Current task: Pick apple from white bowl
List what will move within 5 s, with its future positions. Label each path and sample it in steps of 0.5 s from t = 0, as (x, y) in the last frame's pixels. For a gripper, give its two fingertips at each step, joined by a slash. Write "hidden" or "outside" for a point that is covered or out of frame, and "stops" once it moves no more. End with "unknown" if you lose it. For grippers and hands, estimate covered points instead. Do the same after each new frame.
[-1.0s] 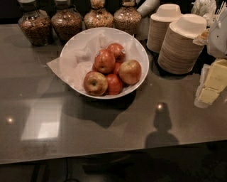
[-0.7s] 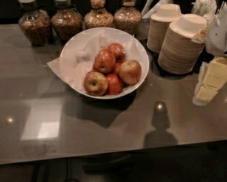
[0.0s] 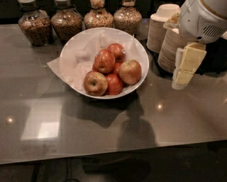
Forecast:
robot gripper: (165, 26)/(177, 87) (159, 26)/(171, 86) (144, 27)/(156, 84) (127, 31)/(138, 77) (116, 32)/(128, 74) (107, 33)/(121, 74) (99, 34)/(116, 75) (97, 37)/(115, 76) (98, 41)/(114, 75) (98, 42)/(113, 75) (96, 43)/(112, 75)

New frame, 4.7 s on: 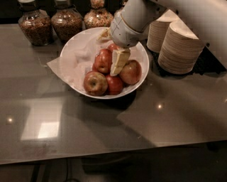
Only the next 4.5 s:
red apple with sticker: (105, 61) (105, 61) (105, 61) (104, 61) (104, 61) (104, 60) (103, 57) (102, 52) (104, 45) (106, 41)
robot gripper: (98, 42)/(113, 75) (95, 43)/(112, 75) (95, 46)/(111, 75) (95, 49)/(108, 74) (96, 49)/(107, 73) (95, 49)/(107, 72) (94, 46)/(105, 69) (93, 41)/(105, 65) (95, 31)/(106, 60) (98, 26)/(108, 58)

